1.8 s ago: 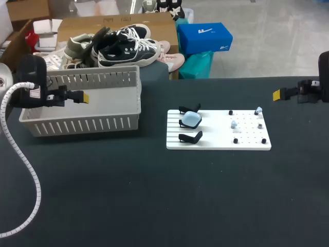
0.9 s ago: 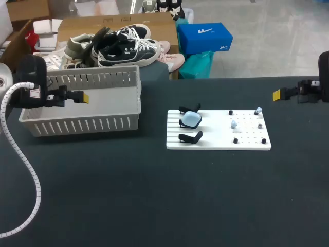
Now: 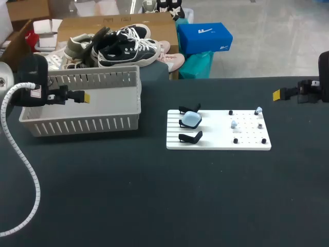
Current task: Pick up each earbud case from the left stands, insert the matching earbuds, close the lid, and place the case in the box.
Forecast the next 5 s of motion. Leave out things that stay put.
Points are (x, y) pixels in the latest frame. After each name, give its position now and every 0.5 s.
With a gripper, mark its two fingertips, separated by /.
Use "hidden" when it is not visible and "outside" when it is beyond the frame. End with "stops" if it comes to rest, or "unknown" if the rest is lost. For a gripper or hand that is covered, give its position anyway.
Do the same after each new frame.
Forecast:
robot's left gripper: (64, 101)/(88, 99) (97, 82)/(115, 93) (131, 82)/(141, 101) (156, 93)/(162, 113) (175, 103)/(179, 123) (181, 106)/(184, 125) (183, 108)/(187, 126) (185, 113)/(189, 129) (187, 118)/(189, 127) stops

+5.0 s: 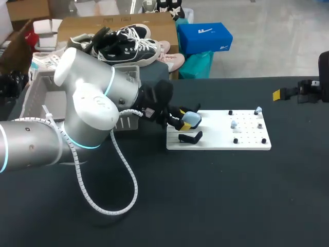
light blue earbud case: (191, 119) (191, 119) (190, 116) (192, 110) (201, 102) (211, 94) (217, 89) (218, 89) (219, 90) (217, 88) (212, 86)
robot's left gripper: (186, 118)/(189, 127) (185, 119)/(187, 124) (187, 117)/(189, 122) (184, 113)/(186, 118) (198, 105)/(200, 111) (206, 90)/(207, 96) (213, 90)/(214, 95) (212, 89)/(213, 95) (214, 90)/(215, 96) (212, 92)/(214, 98) (206, 88)/(208, 94)
robot's right gripper: (275, 97)/(298, 99) (275, 97)/(298, 99) (275, 97)/(298, 99) (275, 97)/(298, 99) (275, 97)/(298, 99) (252, 104)/(274, 102) (238, 101)/(258, 98) (230, 97)/(249, 94) (223, 92)/(242, 88) (226, 83)/(244, 79) (242, 95)/(261, 90)

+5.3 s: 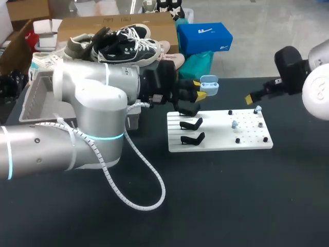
light blue earbud: (258, 109) (258, 109) hidden hidden hidden hidden hidden (258, 109) (258, 109) (260, 109) (268, 107)
robot's right gripper: (248, 101)/(268, 95) (254, 110)/(274, 101) (252, 115)/(273, 104) (257, 110)/(267, 104) (257, 112)/(267, 106) (256, 112)/(265, 107) (259, 111)/(262, 109) (258, 107)/(261, 105) (262, 109)/(265, 108) (264, 109)/(267, 108) (272, 110)/(276, 110)

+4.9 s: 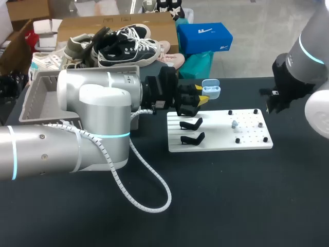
light blue earbud: (269, 109) (265, 101) hidden hidden hidden (222, 86) (219, 86) (217, 84) (216, 85) (215, 87) (215, 88)
robot's right gripper: (271, 110)/(275, 110) (263, 104)/(268, 105) (242, 91)/(246, 93) (234, 87)/(238, 89) (226, 85)/(229, 86) (221, 85)/(225, 87) (221, 84)/(224, 86) (217, 82)/(220, 84) (214, 84)/(217, 86) stops

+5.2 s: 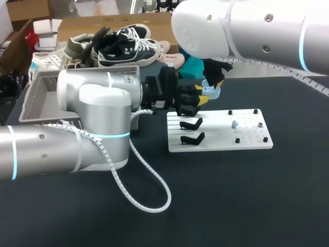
robot's right gripper: (214, 86)/(217, 88) (214, 89)/(216, 91) (212, 85)/(217, 89) (221, 86)/(226, 89) (228, 96)/(240, 99) (223, 97)/(253, 105) (228, 102)/(259, 114) (229, 110)/(258, 121) (225, 118)/(252, 129) (228, 123)/(247, 131) (229, 124)/(242, 130)

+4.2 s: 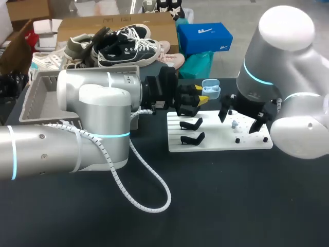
light blue earbud: (235, 124) (235, 124) (235, 124) (235, 124) (235, 124) hidden hidden hidden hidden (218, 85) (214, 86)
robot's right gripper: (225, 121)/(250, 131) (228, 124)/(245, 130) (229, 124)/(241, 129) (230, 124)/(240, 129) (232, 126)/(237, 128) (233, 125)/(237, 127) (239, 125)/(244, 126) (244, 117)/(248, 116) (235, 88)/(239, 87) (224, 83)/(228, 82) (215, 84)/(219, 82)

